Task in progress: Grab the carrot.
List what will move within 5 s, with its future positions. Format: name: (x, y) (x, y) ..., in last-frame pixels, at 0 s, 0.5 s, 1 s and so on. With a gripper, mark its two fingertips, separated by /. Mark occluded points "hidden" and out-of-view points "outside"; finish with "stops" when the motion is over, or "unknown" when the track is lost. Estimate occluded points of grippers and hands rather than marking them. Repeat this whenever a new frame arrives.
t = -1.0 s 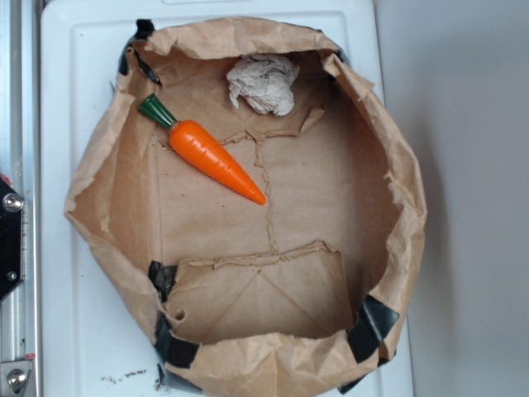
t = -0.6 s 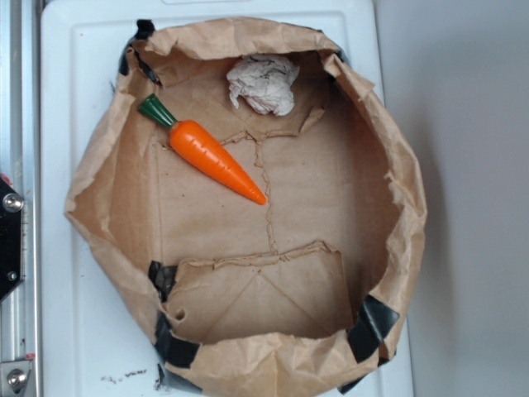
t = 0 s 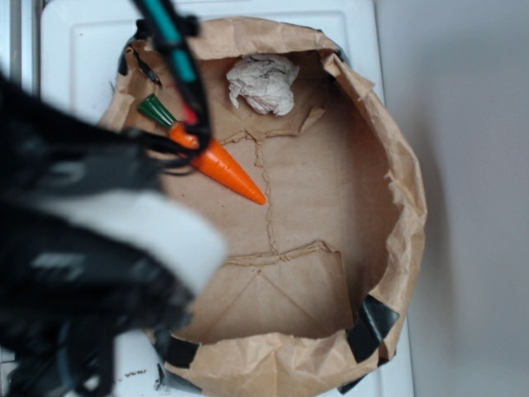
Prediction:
orange toy carrot: (207, 155) (207, 155) (207, 155) (205, 156) (203, 157) (198, 160) (198, 167) hidden hidden hidden (218, 149)
black robot gripper: outside (185, 238)/(253, 131) (177, 218)/(242, 125) (172, 221)/(240, 130) (171, 219)/(237, 133) (169, 216)/(229, 137) (187, 203)/(227, 161) (193, 192)/(227, 164) (193, 187)/(225, 160) (218, 182)/(241, 149) (233, 179)/(251, 142)

